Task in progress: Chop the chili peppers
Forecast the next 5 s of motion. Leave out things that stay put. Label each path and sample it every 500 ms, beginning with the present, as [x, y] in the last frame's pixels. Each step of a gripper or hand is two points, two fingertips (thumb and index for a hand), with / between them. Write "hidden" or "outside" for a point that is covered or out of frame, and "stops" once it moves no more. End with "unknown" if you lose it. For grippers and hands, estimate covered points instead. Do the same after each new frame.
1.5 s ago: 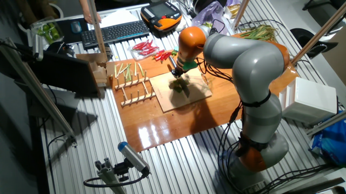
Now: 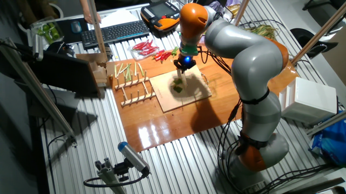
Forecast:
kitchen knife: [182, 72] [182, 73] [181, 74] [181, 74] [180, 78] [179, 81] [178, 83] [176, 86] [175, 90] [175, 88] [175, 87]
gripper: [181, 73]/[181, 73] [181, 74]/[181, 74] [180, 74]/[181, 74] [180, 74]/[180, 74] [180, 74]/[180, 74] [179, 79]/[180, 79] [177, 84]/[178, 84] [176, 84]/[176, 84] [175, 87]/[175, 87] [174, 85]/[174, 85] [175, 82]/[175, 82]

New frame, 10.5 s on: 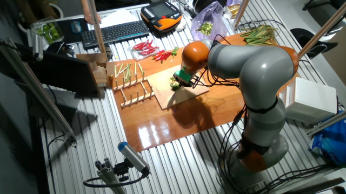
kitchen knife: [178, 89] [177, 84] [177, 87] [179, 84] [182, 79] [183, 77] [184, 76] [184, 77] [179, 73] [170, 72] [163, 74]
gripper: [179, 86]/[179, 86] [178, 81]/[178, 81] [177, 82]/[177, 82] [177, 81]/[178, 81] [180, 77]/[180, 77] [182, 75]/[182, 76] [182, 76]/[182, 76] [182, 76]/[182, 76] [176, 70]/[176, 70] [168, 70]/[168, 70] [160, 74]/[160, 74]

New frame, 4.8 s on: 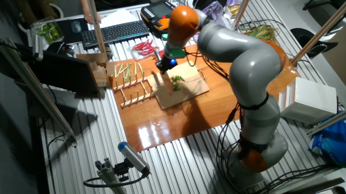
kitchen knife: [164, 73] [160, 76] [161, 76] [160, 75] [153, 73] [147, 73] [143, 75] [142, 77] [142, 81] stops
gripper: [163, 73]/[164, 73] [157, 75]/[157, 75] [158, 74]/[158, 74] [158, 74]/[158, 74] [150, 70]/[151, 70] [142, 72]/[142, 72] [140, 73]/[140, 73] [140, 74]/[140, 74] [141, 79]/[142, 79] stops

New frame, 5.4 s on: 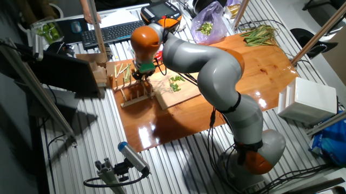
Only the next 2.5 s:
human hand: [101, 22]/[93, 24] [101, 22]/[93, 24] [101, 22]/[93, 24] [101, 22]/[93, 24] [123, 21]/[120, 25] [136, 20]/[137, 26]
gripper: [140, 80]/[143, 79] [141, 78]/[146, 77] [153, 72]/[153, 72] [163, 72]/[163, 72] [167, 71]/[167, 71] [167, 72]/[167, 72]

